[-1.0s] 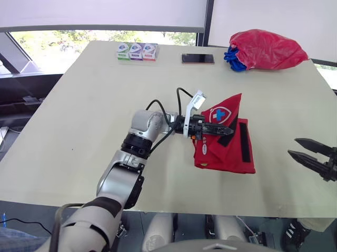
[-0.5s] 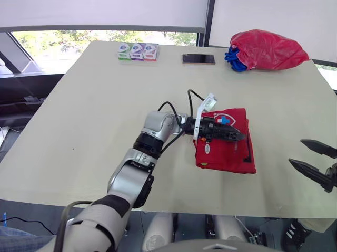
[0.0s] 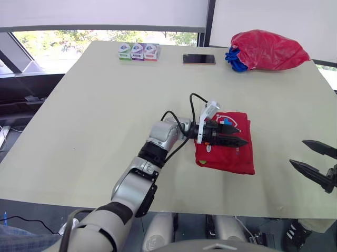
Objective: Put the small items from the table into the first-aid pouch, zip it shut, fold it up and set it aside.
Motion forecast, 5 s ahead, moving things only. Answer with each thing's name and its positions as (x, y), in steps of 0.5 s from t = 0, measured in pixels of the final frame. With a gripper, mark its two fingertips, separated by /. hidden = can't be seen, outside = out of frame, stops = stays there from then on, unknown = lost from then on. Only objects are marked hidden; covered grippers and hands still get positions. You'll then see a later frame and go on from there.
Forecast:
red first-aid pouch: (225, 143) (226, 144) (226, 145) (226, 145) (226, 144) (225, 144) (224, 143) (224, 143) (224, 143) (229, 135) (256, 104)
left gripper: (249, 142)/(240, 130) (249, 154)/(244, 147) (249, 160)/(248, 157) (253, 143)/(251, 140) (253, 128)/(251, 125) (236, 118)/(235, 116) (219, 109)/(218, 107) (193, 121)/(192, 109) (178, 133)/(175, 110) (175, 132)/(170, 105) (181, 123)/(173, 96)
right gripper: (289, 160)/(302, 141) (288, 162)/(301, 142) (287, 164)/(300, 144) (286, 165)/(298, 145) (284, 166)/(295, 144) (280, 158)/(292, 139) (276, 151)/(289, 134) (261, 149)/(272, 135) (246, 149)/(253, 142) (242, 142)/(245, 142) (261, 113)/(262, 115)

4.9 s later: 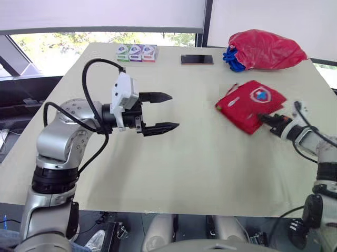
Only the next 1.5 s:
red first-aid pouch: (251, 106) (275, 97) stops
left gripper: (180, 124)/(173, 98) (184, 115)/(175, 89) (175, 126)/(165, 104) (155, 152)/(144, 135)
right gripper: (258, 115)/(259, 117) (273, 107)/(275, 108) (276, 119)/(276, 123) (270, 152)/(285, 139)

